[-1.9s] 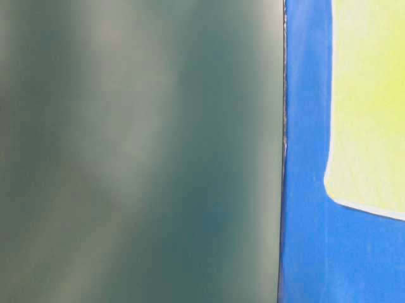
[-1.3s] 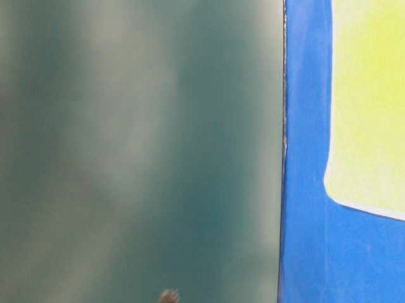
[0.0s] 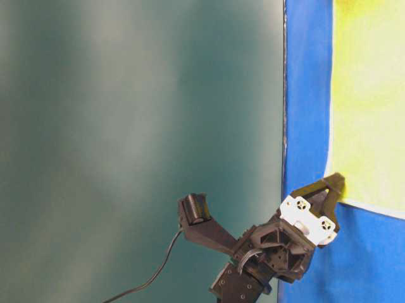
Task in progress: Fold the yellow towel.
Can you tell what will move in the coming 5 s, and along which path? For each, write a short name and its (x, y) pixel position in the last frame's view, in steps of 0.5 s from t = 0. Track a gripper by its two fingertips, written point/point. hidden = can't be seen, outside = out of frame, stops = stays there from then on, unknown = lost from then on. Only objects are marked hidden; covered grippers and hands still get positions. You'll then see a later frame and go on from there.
yellow towel: (373, 101) (370, 103) (357, 101) (371, 102) (393, 106) (399, 107) (399, 107) (399, 107) (399, 104) (398, 99) (391, 108)
robot's left gripper: (312, 184)/(331, 166) (332, 185)/(335, 183) (294, 183)/(297, 181) (318, 185)/(322, 184) outside outside outside (341, 172)/(378, 176) (366, 177)/(402, 174) (385, 178)/outside outside

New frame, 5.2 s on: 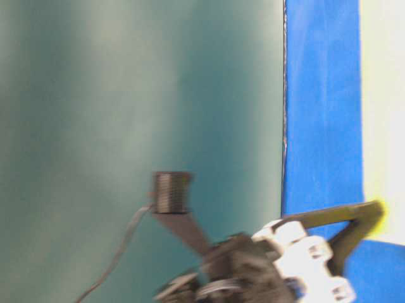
yellow towel: (385, 117) (351, 120) (318, 123) (309, 99) (320, 72) (321, 40) (330, 15) (349, 59) (361, 87) (360, 99) (359, 114)
robot's left gripper: (376, 198)/(382, 198) (243, 209)/(244, 209) (226, 208)/(227, 209) (243, 144)/(246, 146) (259, 43)/(265, 42) outside outside outside (401, 96)/outside (381, 126)/outside (298, 221)/(339, 262)
robot's right gripper: outside outside outside (205, 26)/(205, 21) (200, 106)/(200, 98) (201, 67)/(200, 60) (214, 36)/(213, 30) (252, 131)/(250, 123) (252, 136)/(250, 129) (259, 136)/(251, 114) (226, 120)/(221, 98)

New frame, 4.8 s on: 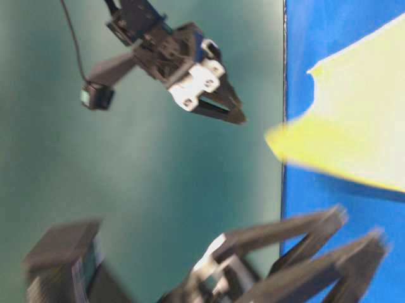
yellow towel: (358, 114) (360, 114) (362, 114) (362, 114) (363, 114) (364, 114) (362, 113) (358, 112) (350, 110) (341, 109) (347, 106)
robot's left gripper: (332, 187)/(384, 216) (249, 256)/(273, 295) outside outside (212, 224)/(221, 220) (285, 173)/(301, 155) (302, 170)/(315, 156) (311, 168)/(314, 164) (281, 164)/(285, 161) (273, 169)/(277, 166) (293, 179)/(299, 179)
robot's right gripper: (243, 133)/(237, 111) (208, 83)/(206, 68) outside outside (232, 61)/(230, 47) (306, 88)/(293, 69) (323, 93)/(311, 74) (322, 84)/(316, 77) (289, 81)/(285, 73) (277, 71)/(273, 63) (298, 40)/(294, 35)

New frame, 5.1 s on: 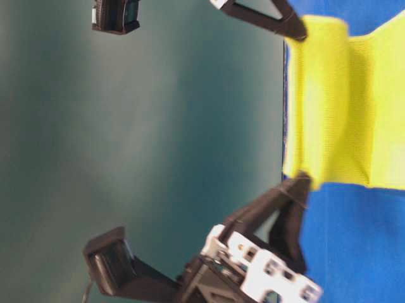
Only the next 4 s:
yellow towel: (348, 105) (383, 103) stops
robot's left gripper: (305, 182)/(312, 182) outside outside (328, 188)/(359, 202) (175, 296)/outside outside outside outside unknown
robot's right gripper: (307, 36)/(302, 31) (398, 11)/(386, 9) outside/(391, 15) (329, 13)/(311, 21) outside outside outside outside unknown

